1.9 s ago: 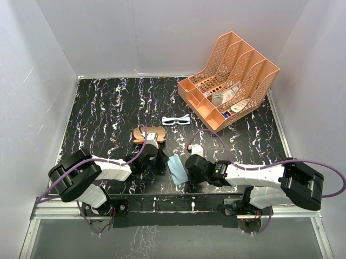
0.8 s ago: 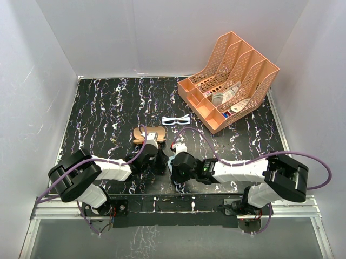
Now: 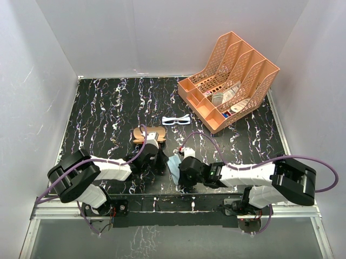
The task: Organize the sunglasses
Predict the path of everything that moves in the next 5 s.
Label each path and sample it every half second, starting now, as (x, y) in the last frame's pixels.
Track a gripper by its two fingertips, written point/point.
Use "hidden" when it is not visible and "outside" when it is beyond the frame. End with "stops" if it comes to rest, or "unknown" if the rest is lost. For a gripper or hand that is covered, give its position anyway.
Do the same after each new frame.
robot's left gripper: (168, 159)/(168, 158) (164, 161)/(165, 160) (161, 164)/(161, 164) (160, 166)/(161, 166) (160, 170)/(160, 170) (155, 167)/(157, 167) (158, 169)/(159, 169) stops
robot's right gripper: (179, 182)/(180, 182) (181, 182)/(182, 181) (181, 173)/(182, 173) (186, 167)/(187, 167) (189, 166)/(190, 166) (193, 169)/(193, 168) (183, 172)/(184, 172) (179, 174)/(179, 174) (179, 174)/(180, 174) (183, 172)/(184, 172) (187, 170)/(188, 169)

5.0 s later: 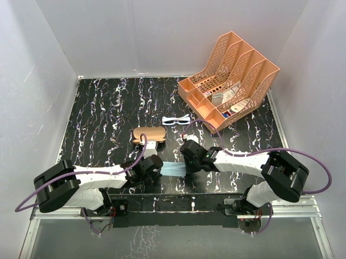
robot's left gripper: (160, 168)/(160, 168) (160, 164)/(162, 164) (157, 163)/(162, 163) (153, 171)/(160, 171) (154, 172)/(160, 172) (156, 171)/(161, 171) (157, 171)/(158, 171) (158, 171)/(158, 171) (158, 168)/(159, 168) (158, 169)/(158, 169) (156, 170)/(159, 170)

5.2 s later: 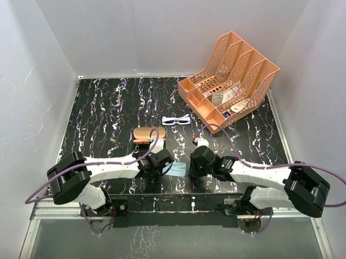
robot's left gripper: (156, 170)/(159, 170) (156, 170)/(159, 170) (159, 170)/(159, 170) (159, 170)/(160, 170) (160, 171)/(161, 171) (162, 173)/(162, 173) stops
robot's right gripper: (189, 171)/(191, 171) (189, 172)/(191, 171) (189, 172)/(191, 171) (189, 172)/(191, 172) (182, 174)/(185, 174) (185, 174)/(188, 174) (186, 172)/(189, 172) (187, 171)/(190, 171) (186, 171)/(190, 170) stops

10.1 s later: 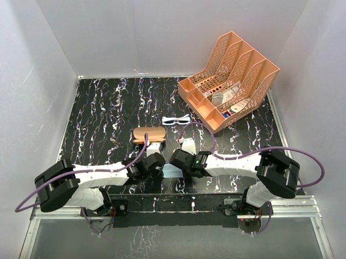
light blue cloth: (173, 170) (173, 170) (173, 170) (173, 170) (173, 170) (171, 170) (166, 164) (161, 154) (156, 146) (153, 142) (151, 138)
robot's left gripper: (163, 174)/(163, 174) (163, 174)/(163, 174) (163, 174)/(163, 174) (163, 174)/(163, 174) (163, 174)/(163, 174) (161, 173)/(161, 173) (158, 167)/(158, 167) (151, 158)/(152, 158) (149, 144)/(149, 144) (144, 138)/(145, 138) (141, 134)/(142, 133)
robot's right gripper: (186, 171)/(189, 171) (187, 172)/(190, 171) (186, 172)/(189, 172) (186, 172)/(188, 172) (186, 172)/(187, 172) (183, 172)/(184, 172) (179, 168)/(180, 168) (170, 156)/(171, 156) (164, 145)/(165, 145) (162, 138)/(162, 138) (162, 136)/(163, 136)

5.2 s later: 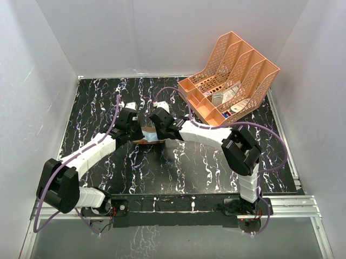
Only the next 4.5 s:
light blue cloth: (150, 136) (149, 138) (150, 140) (151, 143) (153, 144) (156, 145) (157, 143) (156, 140) (155, 138) (154, 137)
brown glasses case: (149, 135) (149, 135) (150, 137) (151, 140) (153, 143) (156, 143) (157, 142) (156, 139) stops
robot's left gripper: (142, 134)/(142, 134) (140, 135)/(140, 135) (140, 139)/(141, 139) (140, 143)/(141, 143) (141, 148)/(142, 148) (145, 149)/(145, 149) (147, 150)/(147, 150) (146, 141)/(146, 141) (144, 137)/(144, 137) (144, 137)/(145, 137)
robot's right gripper: (160, 135)/(161, 135) (159, 135)/(160, 135) (162, 142)/(163, 142) (163, 144)/(164, 144) (166, 144)/(166, 144) (168, 144)/(169, 143) (170, 144)/(171, 143) (166, 138)/(166, 138) (163, 133)/(164, 133) (165, 135)/(166, 135)

